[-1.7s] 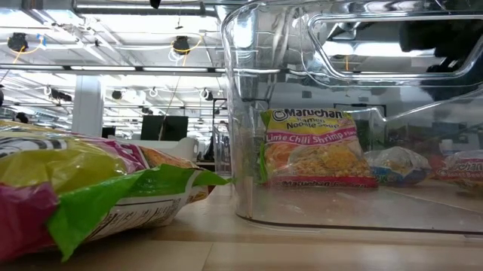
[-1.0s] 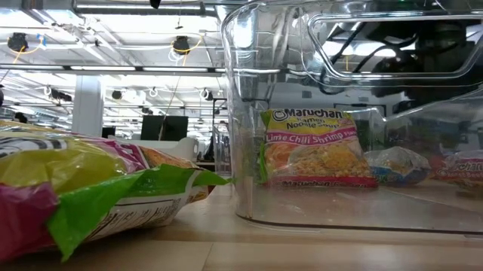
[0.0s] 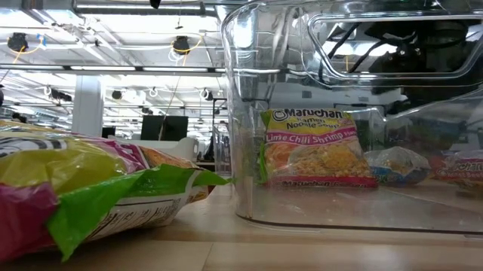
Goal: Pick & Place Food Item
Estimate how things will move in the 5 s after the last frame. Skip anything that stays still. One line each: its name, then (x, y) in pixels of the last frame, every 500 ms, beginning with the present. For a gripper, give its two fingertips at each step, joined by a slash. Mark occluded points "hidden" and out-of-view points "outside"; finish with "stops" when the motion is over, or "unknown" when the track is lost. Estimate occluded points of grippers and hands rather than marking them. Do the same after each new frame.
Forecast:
red and white ramen packet: (472, 172) (473, 173) (474, 174) (474, 173) (473, 163) (473, 138) (464, 76) (430, 26) (362, 6) (314, 36) (304, 87)
robot's right gripper: (443, 154)/(430, 156) (444, 162)/(432, 163) (450, 177)/(436, 177) (449, 180)/(443, 180) (452, 170)/(452, 170) (462, 131)/(462, 131) (454, 65)/(454, 65) outside outside outside (298, 44)/(298, 44)

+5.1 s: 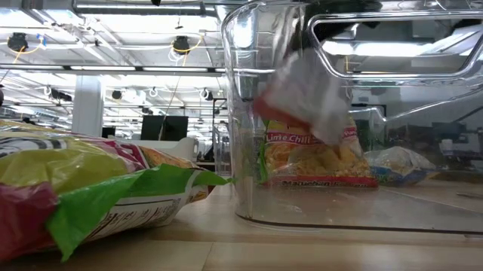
red and white ramen packet: (303, 98) (307, 105) (312, 113) (316, 126) (320, 147) (323, 160) stops
robot's right gripper: (297, 54)/(297, 54) (304, 81)/(304, 81) (307, 82)/(307, 82) (306, 81)/(307, 82) (302, 75)/(305, 76) (364, 18)/(362, 22) outside (405, 38)/(404, 38) (467, 26)/(467, 26) outside outside

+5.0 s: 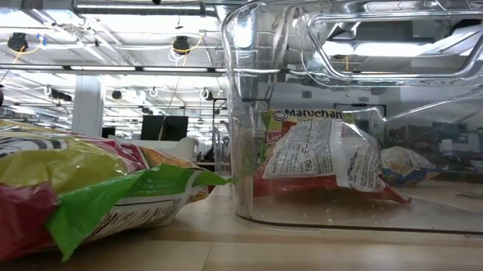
robot's left gripper: outside outside outside outside outside outside outside outside outside (195, 17)/(196, 13) (167, 53)/(166, 50)
robot's right gripper: outside outside outside outside outside outside (413, 18)/(413, 18) (405, 41)/(405, 41) (405, 41)/(405, 41) (405, 40)/(405, 40) (396, 31)/(396, 31)

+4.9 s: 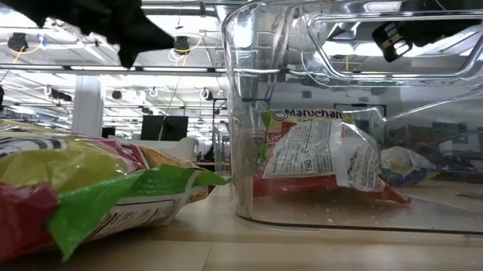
robot's left gripper: (173, 46)/(173, 42) (157, 64)/(157, 61) (122, 101)/(123, 97) (70, 117)/(70, 117) (81, 103)/(81, 103) (63, 102)/(63, 102) (4, 111)/(4, 111) outside outside outside outside
robot's right gripper: (400, 33)/(400, 33) (365, 66)/(365, 66) (339, 71)/(339, 71) (335, 73)/(335, 73) (335, 73)/(335, 73) (334, 72)/(334, 72) (334, 70)/(334, 70) stops

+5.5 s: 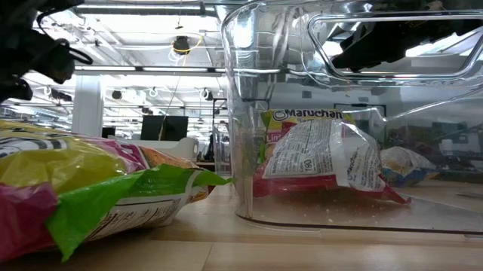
robot's left gripper: outside outside outside outside outside outside outside outside outside outside (22, 110)/(22, 110)

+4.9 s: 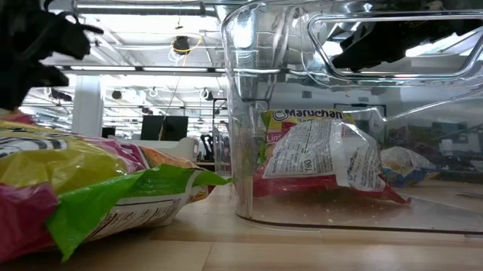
red and yellow ramen packet: (9, 137) (75, 116) (152, 62) (195, 40) (229, 29) (248, 29) (249, 28) (252, 25) (256, 22) (264, 26) (273, 31)
robot's left gripper: (7, 116)/(7, 116) (80, 87)/(80, 87) (153, 29)/(153, 29) outside outside outside outside outside outside outside outside
robot's right gripper: (332, 67)/(332, 67) (332, 67)/(332, 67) (332, 66)/(332, 66) (324, 49)/(324, 49) (315, 22)/(315, 22) (313, 12)/(313, 12) outside outside/(310, 5) outside/(304, 17) outside/(306, 19) (312, 0)/(308, 15)

